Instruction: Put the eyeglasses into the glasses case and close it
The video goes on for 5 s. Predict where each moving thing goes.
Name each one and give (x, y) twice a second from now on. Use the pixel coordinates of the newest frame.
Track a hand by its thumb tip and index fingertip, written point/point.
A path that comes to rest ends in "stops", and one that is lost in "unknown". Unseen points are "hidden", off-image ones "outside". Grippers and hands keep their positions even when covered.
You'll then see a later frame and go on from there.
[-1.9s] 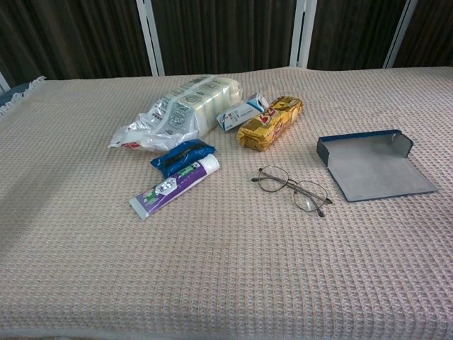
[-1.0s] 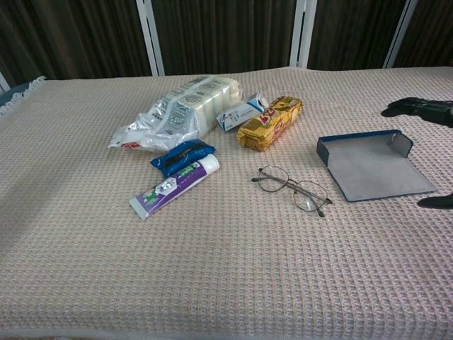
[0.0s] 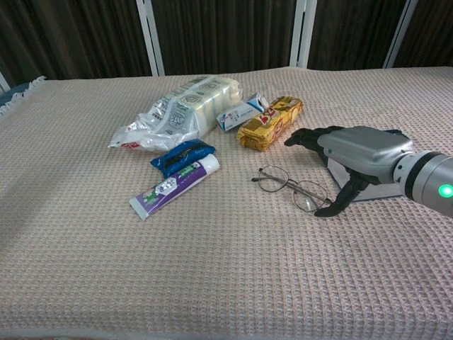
wire-frame eyeglasses: (292, 188) (290, 187) (295, 192) (297, 194) (297, 194) (297, 194) (296, 195) (295, 197) (298, 197) (301, 186) (351, 169)
five-fingered robot hand: (315, 214)/(285, 144) (317, 212)/(289, 145) (324, 193)/(298, 129) (326, 190)/(294, 132) (313, 191)/(291, 155) (301, 191)/(289, 170) (294, 191)/(291, 181) (292, 193)/(296, 188) (293, 193)/(303, 189) (295, 182)/(305, 178) (340, 168)/(353, 163)

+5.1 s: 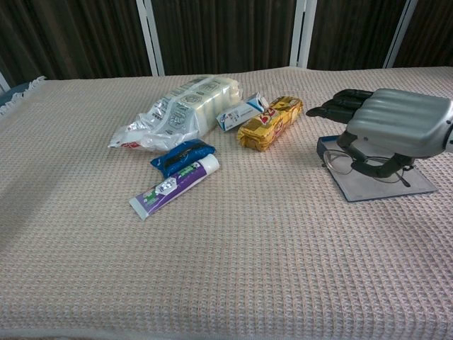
wire-frame eyeglasses: (364, 166) (391, 163) (374, 170) (374, 180) (369, 173) (368, 168) (368, 168) (368, 168) (355, 160) (350, 157) (353, 155)
five-fingered robot hand: (352, 165)/(365, 160) (379, 161)/(391, 157) (366, 166)/(378, 163) (368, 174)/(380, 172) (364, 169)/(367, 161) (368, 166)/(353, 141) (371, 166)/(347, 132) (365, 165)/(340, 130) (352, 158)/(331, 126) (348, 154)/(329, 122) (359, 157)/(335, 120)

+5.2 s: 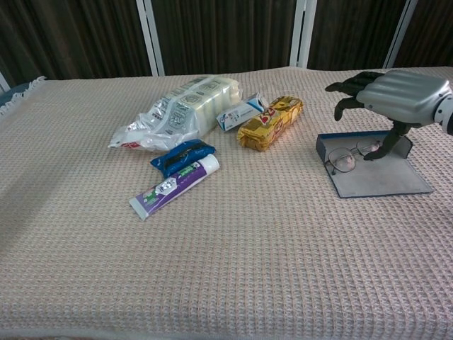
wire-frame eyeglasses: (355, 154) (355, 154) (355, 154) (355, 153) (357, 152) (363, 149) (363, 149) (363, 149) (363, 149) (361, 146) (355, 140)
dark blue glasses case: (371, 164) (371, 164) (371, 164) (371, 164) (371, 164) (371, 164) (371, 164) (371, 164) (371, 163) (369, 160) (360, 149)
five-fingered robot hand: (364, 158)/(337, 120) (338, 166)/(317, 146) (327, 169)/(315, 163) (332, 168)/(323, 165) (340, 164)/(335, 164) (353, 155)/(347, 152) (362, 144)/(350, 135) (399, 206)/(377, 169) (391, 202)/(376, 170) (389, 193)/(379, 165) (384, 172)/(380, 159)

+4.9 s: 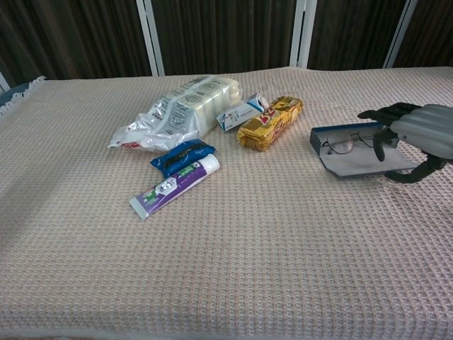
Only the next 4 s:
dark blue glasses case: (361, 149) (357, 146) (366, 150) (379, 157) (388, 164) (390, 168) stops
five-fingered robot hand: (385, 174)/(382, 160) (379, 165)/(376, 154) (377, 154)/(375, 150) (385, 152)/(382, 149) (395, 154)/(390, 154) (394, 154)/(390, 153) (392, 150)/(385, 147) (388, 150)/(374, 136) (419, 157)/(404, 102)

